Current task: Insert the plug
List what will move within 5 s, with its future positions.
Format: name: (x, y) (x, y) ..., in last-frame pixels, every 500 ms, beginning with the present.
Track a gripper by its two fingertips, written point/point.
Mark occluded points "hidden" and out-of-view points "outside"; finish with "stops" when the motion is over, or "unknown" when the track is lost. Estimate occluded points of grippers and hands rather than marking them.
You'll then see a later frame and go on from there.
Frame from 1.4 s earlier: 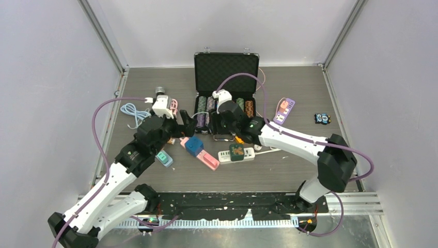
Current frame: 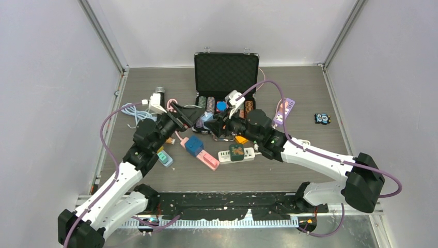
light blue plug: (207, 118) (204, 125) (197, 123) (198, 127) (198, 130) (198, 129) (196, 131) (195, 134) (193, 136) stops
robot's left gripper: (194, 112)/(203, 108) (198, 107)/(199, 106) (203, 110)/(203, 110) (205, 118)/(205, 119) (205, 122)/(205, 122) (199, 119)/(202, 121) (169, 115)/(186, 117) (163, 115)/(182, 116) stops
robot's right gripper: (205, 123)/(212, 117) (203, 130)/(209, 123) (197, 135)/(208, 120) (199, 132)/(202, 126) (198, 134)/(201, 127) (197, 133)/(200, 127) (194, 134)/(198, 130) (192, 134)/(197, 131) (191, 137)/(195, 134) stops

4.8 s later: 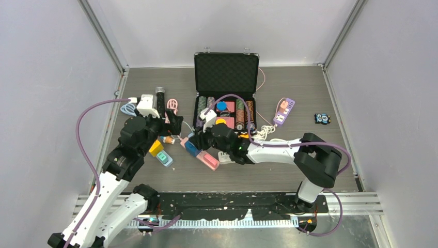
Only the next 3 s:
robot's left gripper: (161, 115)/(181, 116) (161, 115)/(181, 116) (161, 115)/(181, 116) (161, 117)/(182, 118) (156, 120)/(178, 121) (142, 125)/(165, 129) (118, 139)/(144, 142)
robot's right gripper: (191, 139)/(196, 135) (190, 140)/(195, 136) (189, 140)/(195, 136) (189, 139)/(195, 136) (195, 140)/(212, 131) (258, 123)/(280, 120) (313, 120)/(334, 121)

